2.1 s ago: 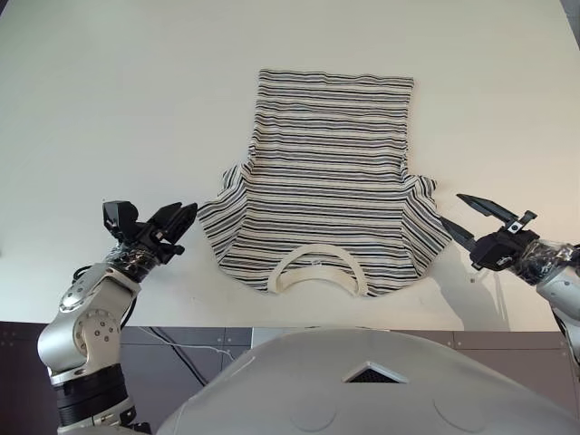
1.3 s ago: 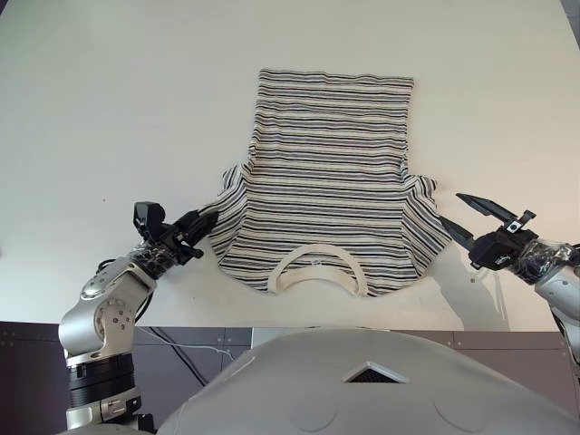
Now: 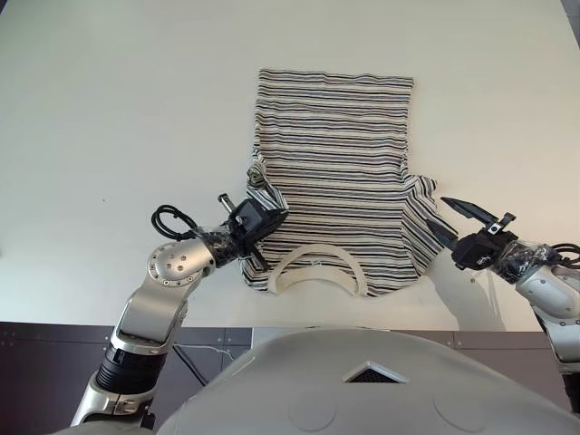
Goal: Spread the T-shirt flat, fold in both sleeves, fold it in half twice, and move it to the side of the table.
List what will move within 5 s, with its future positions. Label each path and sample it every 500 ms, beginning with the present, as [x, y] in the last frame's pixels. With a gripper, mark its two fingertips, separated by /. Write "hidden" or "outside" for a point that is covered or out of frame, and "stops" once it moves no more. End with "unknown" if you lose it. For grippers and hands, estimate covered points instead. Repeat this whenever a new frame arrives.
striped T-shirt: [333, 186] [335, 186] [335, 186] [336, 192] [338, 198] [338, 200] [337, 200] [335, 199] stops
left gripper: [288, 210]/[288, 213] [305, 216]/[311, 229] [237, 204]/[246, 216] [252, 229]/[260, 241] [268, 254]/[274, 266] [271, 259]/[278, 271] [270, 253]/[278, 265] [274, 250]/[280, 262] [277, 246]/[283, 259] [267, 258]/[272, 273] [253, 278]/[254, 295]
right gripper: [425, 219]/[440, 198] [424, 221]/[439, 199] [445, 228]/[468, 213] [449, 225]/[471, 213] [453, 221]/[474, 214] [452, 223]/[465, 219] [441, 227]/[445, 225] [417, 231]/[421, 229] [393, 235]/[396, 232] [408, 242]/[414, 235] [441, 251]/[451, 236]

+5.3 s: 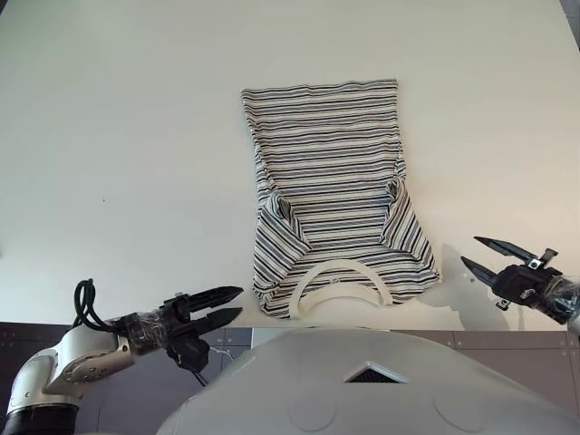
striped T-shirt: [333, 198] [333, 198] [333, 198] [330, 198] [326, 198] [322, 198] [322, 200] [323, 219] [321, 209] [315, 186] [311, 177]
left gripper: [244, 289]/[243, 308] [266, 264]/[261, 285] [282, 279]/[279, 283] [271, 277]/[269, 280] [261, 274]/[258, 278] [250, 272]/[247, 275] [250, 274]/[248, 277] [262, 298]/[259, 301] [247, 241]/[247, 252] [233, 175]/[234, 188] [229, 150]/[231, 158]
right gripper: [460, 256]/[473, 237] [446, 261]/[457, 242] [448, 262]/[458, 243] [432, 272]/[437, 250] [416, 283]/[416, 257] [400, 294]/[395, 264] [399, 282]/[395, 269] [413, 279]/[410, 275] [417, 220]/[413, 214] [394, 160]/[392, 149] [365, 132]/[367, 121]

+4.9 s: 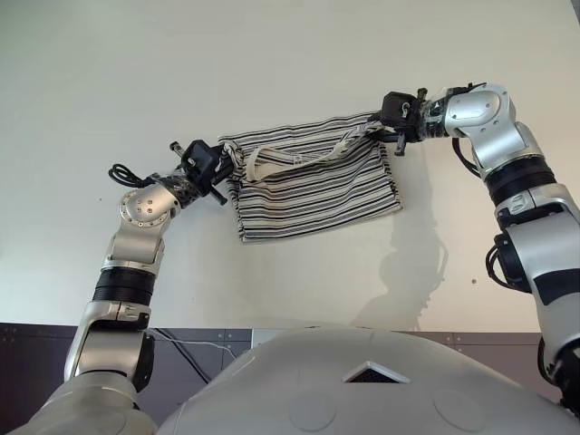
striped T-shirt: [312, 178] [308, 176] [307, 176] [382, 159] [383, 192] [362, 239] [362, 239] [359, 237] [359, 237] [352, 227] [343, 218]
left gripper: [232, 151]/[235, 161] [216, 144]/[218, 147] [165, 76]/[188, 91] [179, 88]/[202, 105] [236, 138]/[249, 154] [302, 193]/[302, 209] [361, 185]/[355, 200] [319, 172]/[317, 188] [268, 188]/[273, 203] [273, 205]/[277, 219] [270, 224]/[273, 239]
right gripper: [366, 135]/[368, 121] [362, 121]/[365, 117] [354, 129]/[360, 99] [434, 155]/[436, 129] [425, 220]/[420, 194] [390, 294]/[375, 268] [397, 303]/[385, 270] [391, 295]/[386, 261] [437, 188]/[446, 154] [368, 166]/[367, 137] [363, 180]/[366, 150]

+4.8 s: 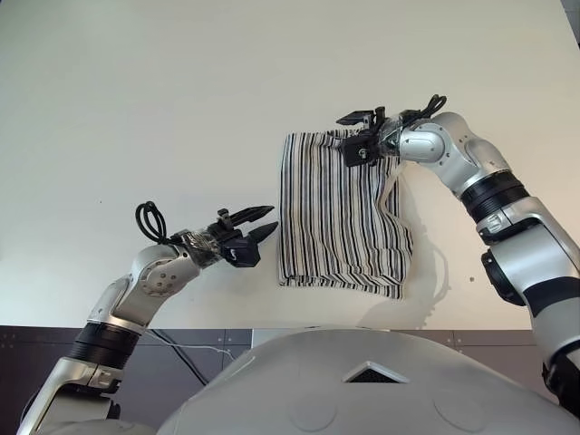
striped T-shirt: [343, 212] [343, 226] [343, 226] [343, 226] [343, 226] [341, 226] [339, 225] [338, 224] [337, 230] [332, 249] [330, 220]
left gripper: [275, 207]/[278, 222] [262, 251]/[266, 266] [283, 291]/[279, 309] [297, 275]/[292, 290] [298, 275]/[295, 279] [295, 274]/[292, 278] [289, 271]/[286, 275] [288, 271]/[285, 275] [290, 275]/[287, 279] [294, 275]/[292, 279] [264, 202]/[265, 209]
right gripper: [337, 148]/[335, 121] [401, 227]/[411, 194] [424, 264]/[433, 232] [420, 273]/[426, 242] [426, 294]/[426, 266] [392, 305]/[388, 277] [381, 312]/[374, 282] [386, 304]/[376, 283] [390, 295]/[385, 289] [401, 271]/[398, 265] [373, 174]/[372, 162]

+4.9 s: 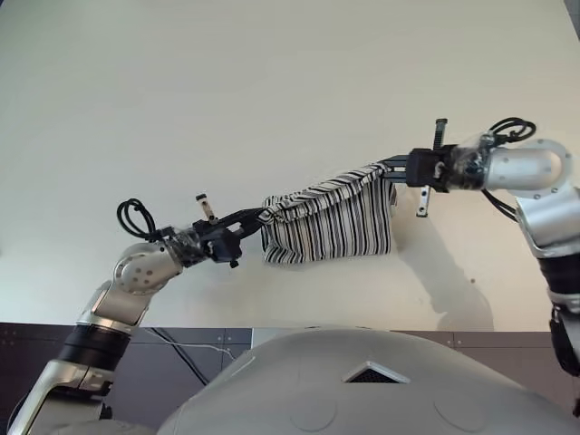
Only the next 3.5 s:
striped T-shirt: [331, 221] [328, 216] [325, 211] [322, 206] [415, 166] [546, 156] stops
left gripper: [268, 209]/[268, 216] [245, 171]/[251, 180] [221, 133]/[233, 145] [202, 98]/[221, 112] [195, 96]/[216, 110] [200, 107]/[221, 120] [200, 115]/[223, 119] [228, 138]/[248, 140]
right gripper: [378, 175]/[376, 163] [356, 170]/[357, 156] [333, 166]/[337, 148] [309, 184]/[313, 166] [401, 178]/[407, 157] [520, 172]/[538, 151] [459, 106]/[483, 105] [415, 138]/[435, 136]

